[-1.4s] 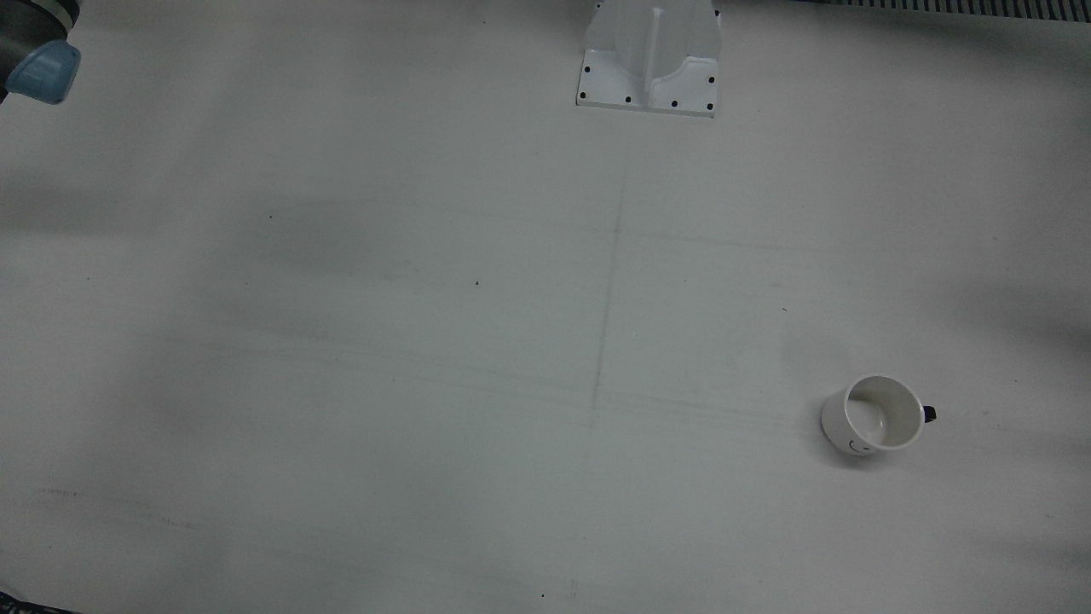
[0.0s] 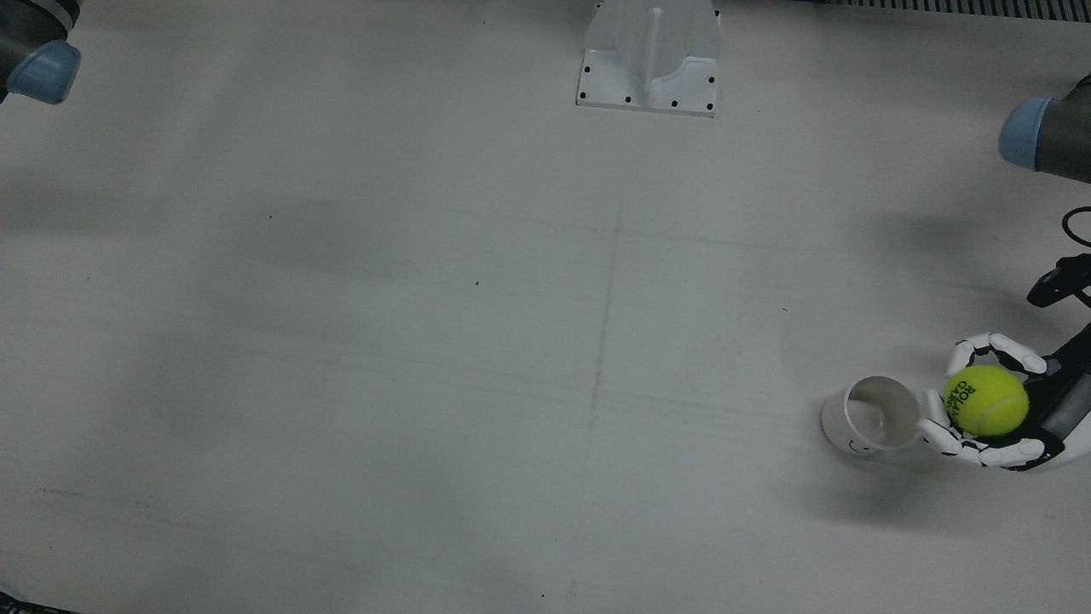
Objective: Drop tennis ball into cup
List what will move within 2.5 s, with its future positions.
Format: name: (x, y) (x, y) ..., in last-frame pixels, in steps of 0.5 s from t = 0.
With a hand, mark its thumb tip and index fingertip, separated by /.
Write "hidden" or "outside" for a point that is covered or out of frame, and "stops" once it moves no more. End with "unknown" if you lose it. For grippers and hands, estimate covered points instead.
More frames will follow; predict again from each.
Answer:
yellow tennis ball: (985, 401) (958, 396) (932, 391) (910, 394) (894, 405) (878, 416)
right robot hand: (951, 372)/(931, 394) (928, 366)/(901, 393) (904, 361)/(870, 393) (892, 358)/(854, 392) outside outside

